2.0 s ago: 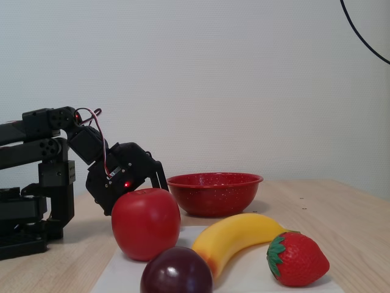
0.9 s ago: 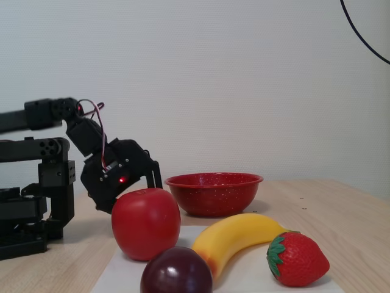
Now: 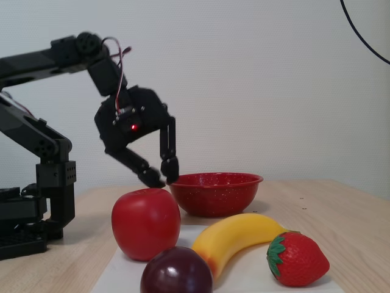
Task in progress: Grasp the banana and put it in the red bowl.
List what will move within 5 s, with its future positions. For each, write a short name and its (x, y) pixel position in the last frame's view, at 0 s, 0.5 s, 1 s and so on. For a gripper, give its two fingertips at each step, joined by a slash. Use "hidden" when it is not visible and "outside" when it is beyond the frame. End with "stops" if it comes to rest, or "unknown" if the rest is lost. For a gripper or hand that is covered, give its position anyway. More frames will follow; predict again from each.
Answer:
yellow banana: (235, 238) (235, 238) (235, 238) (235, 238) (235, 238) (235, 238) (235, 238) (235, 238) (234, 240) (235, 240) (221, 221)
red apple: (146, 224) (146, 224) (146, 224) (146, 224) (145, 224) (141, 224) (138, 225) stops
black robot gripper: (162, 187)/(171, 184) (176, 168)/(190, 165) (198, 177)/(219, 174) (201, 189)/(236, 187) (193, 203)/(244, 203) (192, 219)/(249, 220) (192, 235)/(253, 238) (194, 247)/(257, 253) (199, 251)/(251, 258) (202, 253)/(249, 259) (187, 234)/(234, 241)

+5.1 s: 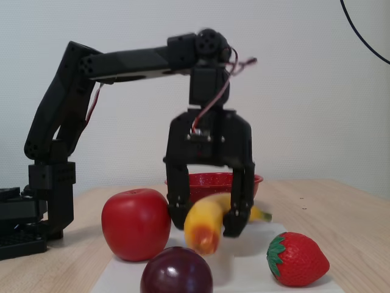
yellow banana: (217, 217) (229, 149) (231, 109) (211, 118) (202, 151) (205, 174) (221, 176) stops
black robot gripper: (183, 229)/(230, 236) (202, 169)/(245, 159) (209, 132)/(241, 109) (189, 137)/(217, 119) (175, 158)/(207, 146) (175, 166)/(202, 159) (188, 154)/(197, 151) (183, 123)/(191, 118) (173, 143)/(183, 136) (202, 177)/(208, 169) (200, 195)/(206, 187)

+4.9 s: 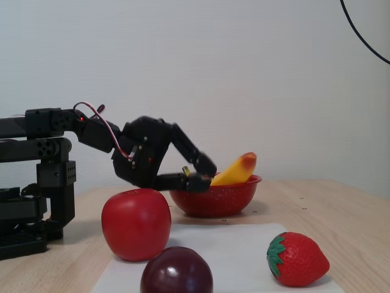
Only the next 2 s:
black robot gripper: (208, 186)/(213, 177) (166, 233)/(175, 227) stops

